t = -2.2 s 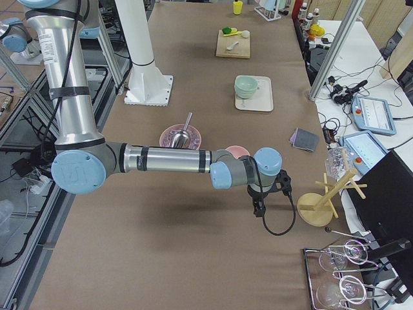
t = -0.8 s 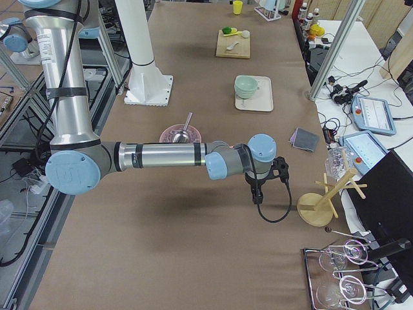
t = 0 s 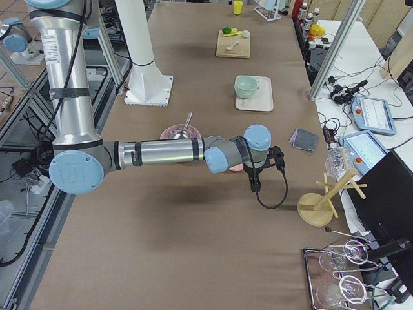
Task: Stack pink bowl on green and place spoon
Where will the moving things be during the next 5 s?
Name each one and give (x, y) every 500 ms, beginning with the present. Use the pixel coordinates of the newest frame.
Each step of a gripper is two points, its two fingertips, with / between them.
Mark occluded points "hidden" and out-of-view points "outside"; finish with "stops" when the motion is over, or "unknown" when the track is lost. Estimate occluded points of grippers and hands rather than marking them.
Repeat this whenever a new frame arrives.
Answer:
small pink bowl: (236, 158) (236, 158) (236, 158) (236, 158) (236, 158) (236, 158) (238, 147) (241, 122) (244, 97) (246, 81) (246, 78)
robot's left gripper: (230, 1)/(229, 6) (231, 11)/(233, 15) (235, 22)/(239, 27) (234, 30)/(239, 35) (234, 31)/(239, 37) (234, 31)/(239, 37) (234, 32)/(238, 37) (233, 32)/(238, 37) (232, 35)/(236, 40) (230, 42)/(234, 46) (230, 43)/(234, 48)
robot's right gripper: (249, 169)/(254, 189) (242, 163)/(247, 182) (238, 155)/(242, 174) (232, 152)/(236, 169) (229, 158)/(233, 173) (233, 163)/(235, 174) (233, 166)/(234, 171) (242, 146)/(242, 146) (246, 101)/(246, 102) (239, 86)/(239, 87) (239, 83)/(239, 84)

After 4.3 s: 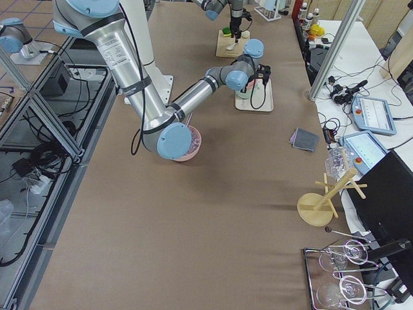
white spoon: (232, 46) (232, 46) (232, 46) (232, 46) (234, 47) (238, 51) (242, 55) (245, 57) hidden hidden hidden
robot's left gripper: (231, 39)/(234, 44) (230, 43)/(234, 48) (230, 43)/(234, 48) (230, 44)/(233, 48) (231, 47)/(232, 49) (233, 48)/(234, 49) (242, 53)/(243, 54) (247, 63)/(249, 64) (247, 67)/(252, 68) (237, 48)/(243, 53) (236, 24)/(236, 31)
robot's right gripper: (242, 89)/(242, 90) (239, 84)/(239, 85) (241, 84)/(241, 85) (242, 84)/(242, 85) (243, 83)/(242, 87) (245, 75)/(243, 88) (246, 90)/(245, 105) (245, 109)/(244, 124) (244, 113)/(243, 128) (247, 116)/(246, 133) (247, 144)/(250, 162)

